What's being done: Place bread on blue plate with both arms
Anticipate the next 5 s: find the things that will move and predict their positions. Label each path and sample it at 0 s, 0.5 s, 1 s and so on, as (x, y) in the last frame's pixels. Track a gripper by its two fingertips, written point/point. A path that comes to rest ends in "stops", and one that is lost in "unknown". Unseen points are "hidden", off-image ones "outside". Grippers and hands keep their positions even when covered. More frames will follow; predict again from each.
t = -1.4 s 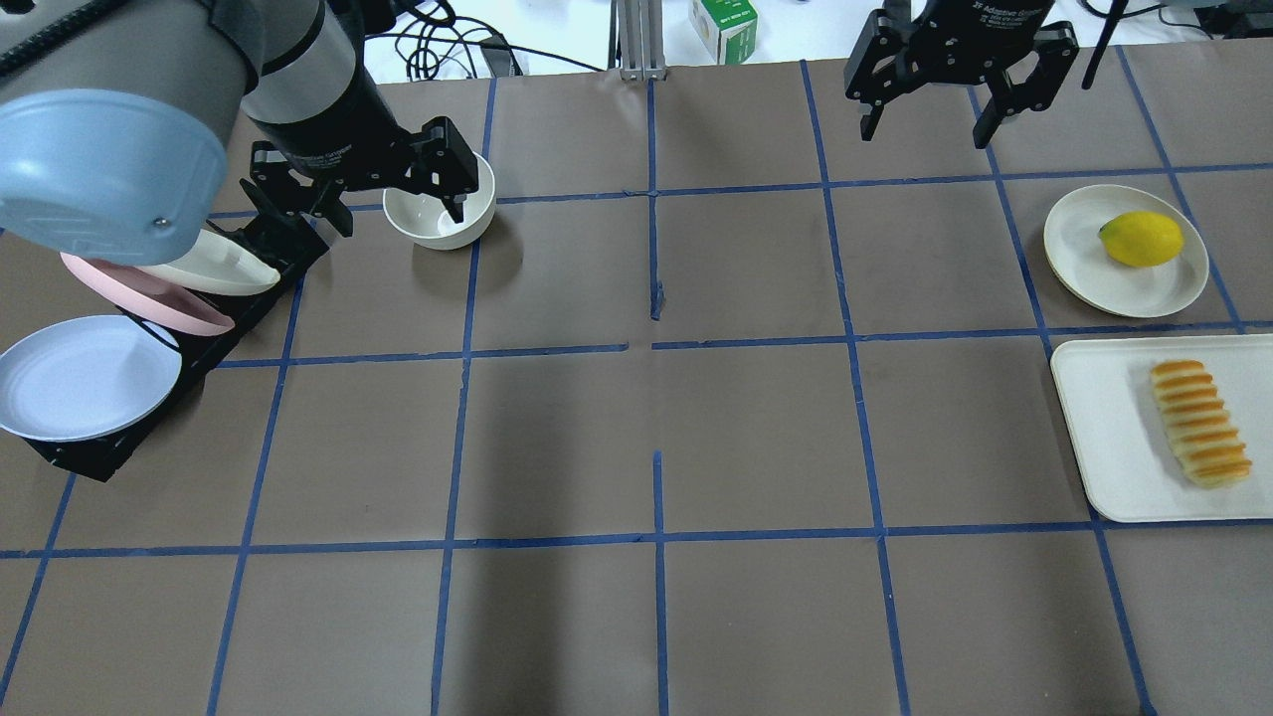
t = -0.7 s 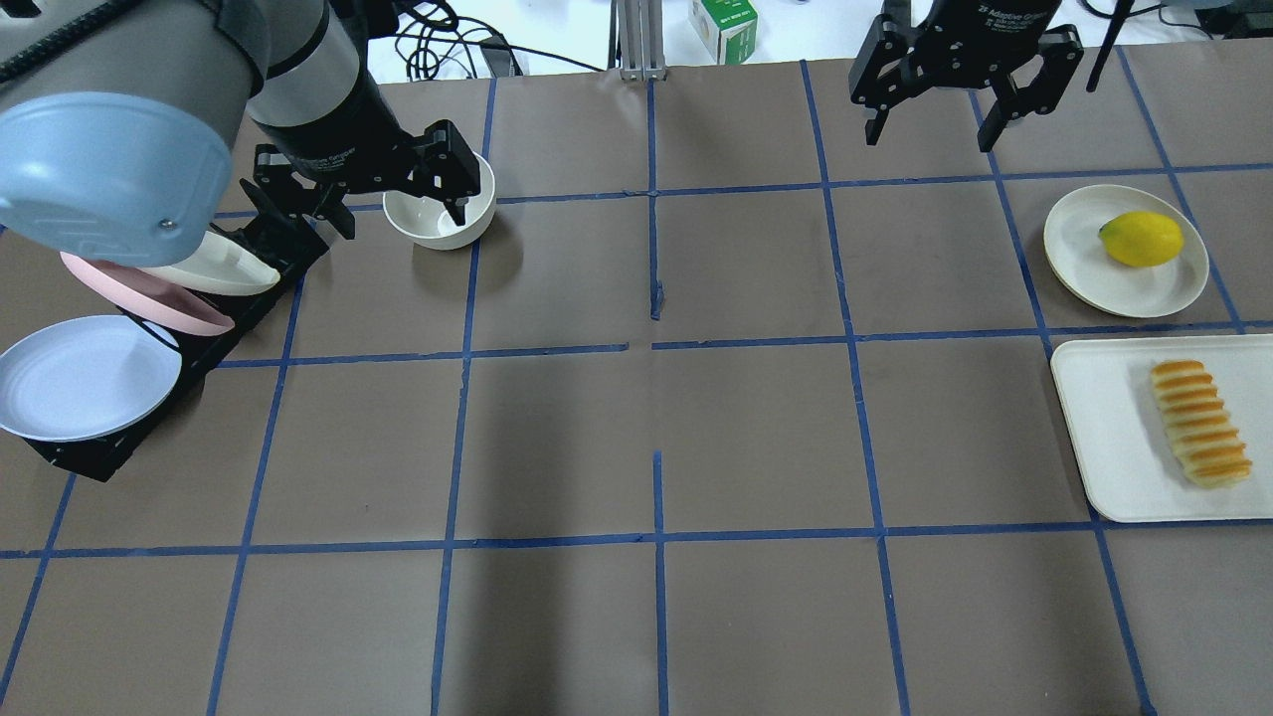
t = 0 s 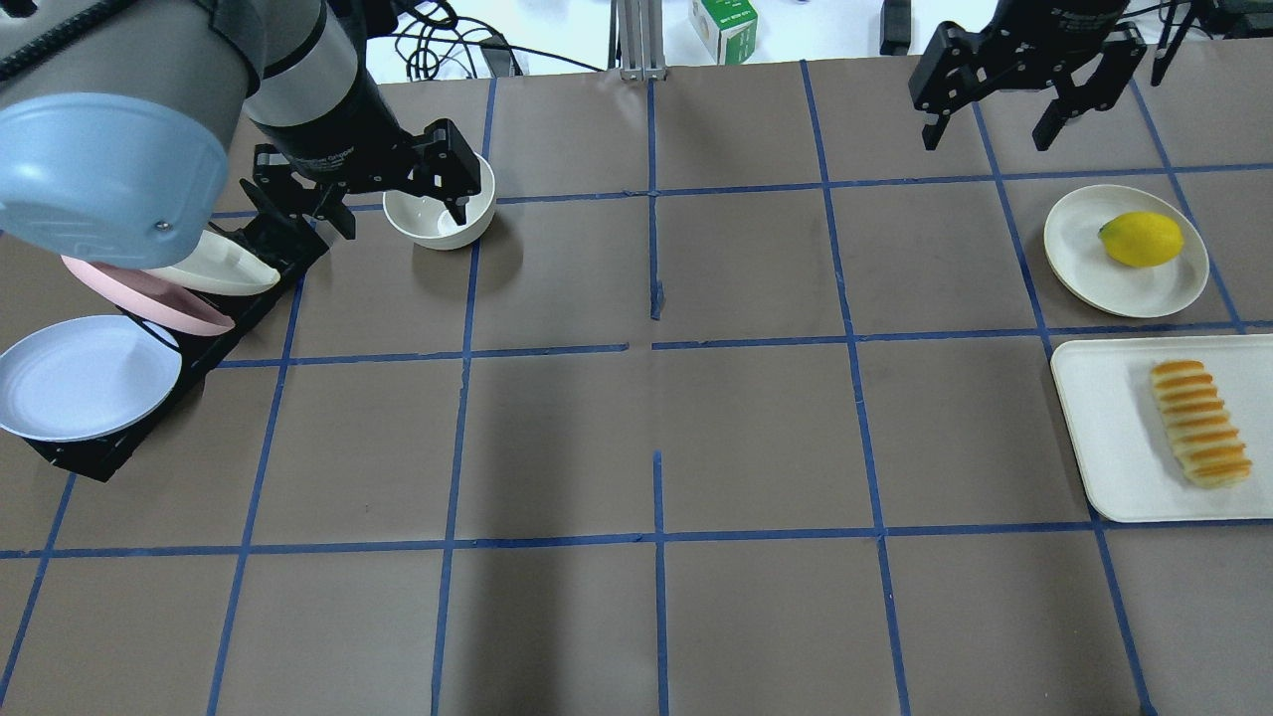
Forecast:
ridged bread loaf: (1199, 422) (1199, 422) (1199, 422) (1199, 422) (1199, 422) (1199, 422) (1199, 422) (1199, 424) (1203, 421) (1211, 410) (1219, 399)
robot's left gripper: (355, 231)/(456, 217) (367, 233)/(467, 218) (352, 232)/(454, 218) (356, 234)/(457, 220) (323, 218)/(425, 213) (132, 210)/(247, 208) outside/(45, 277) outside outside/(9, 376) outside/(3, 404) outside
robot's right gripper: (931, 144)/(1033, 145) (1084, 165)/(1182, 162) (1195, 246)/outside (1177, 344)/(1256, 335) (1166, 388)/(1239, 382) (1163, 413)/(1235, 407) (1156, 420)/(1227, 414) (1155, 419)/(1225, 415) (1182, 432)/(1218, 429) (1202, 415)/(1216, 414) (1206, 400)/(1216, 398)

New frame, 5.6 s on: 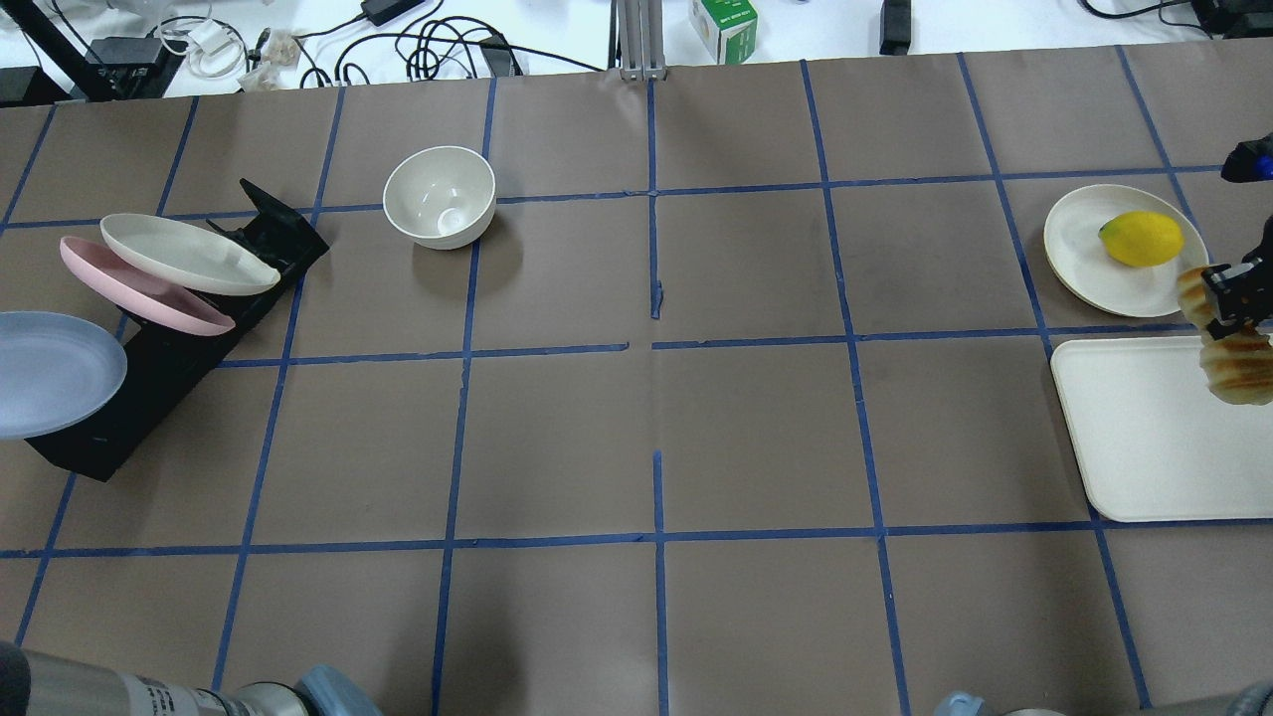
blue plate: (28, 374) (3, 386) (58, 341) (297, 265) (515, 247) (592, 295) (658, 338) stops
ridged bread loaf: (1227, 336) (1218, 311) (1205, 300) (1169, 282) (1120, 270) (1062, 275) (994, 281) (863, 298) (748, 327) (679, 348) (650, 352)
robot's left gripper: outside outside outside (185, 267)/(185, 267) (479, 258)/(479, 258) (580, 304)/(580, 304) (583, 332)/(585, 332) (554, 284)/(594, 284) (466, 256)/(549, 255) (342, 274)/(442, 273) (342, 192)/(441, 182)
robot's right gripper: (1216, 338)/(1226, 337) (1204, 312)/(1215, 311) (1195, 301)/(1207, 300) (1164, 284)/(1175, 283) (1112, 264)/(1123, 264) (1081, 268)/(1093, 268) (989, 281)/(1000, 281) (853, 288)/(863, 288) (734, 309)/(744, 309) (671, 336)/(680, 336) (642, 340)/(665, 343)

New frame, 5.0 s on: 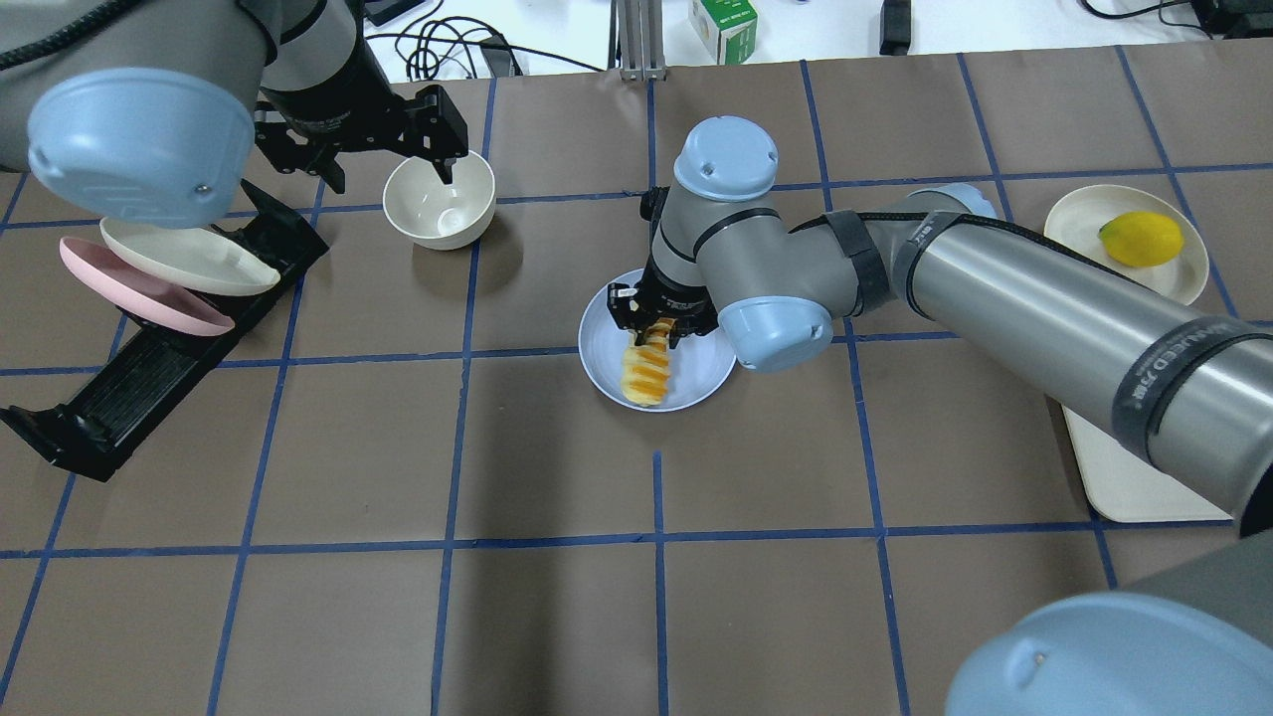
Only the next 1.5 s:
robot's right gripper: (640, 339)/(666, 342) (631, 287)/(703, 293) (789, 201)/(875, 201) (886, 178)/(987, 168)

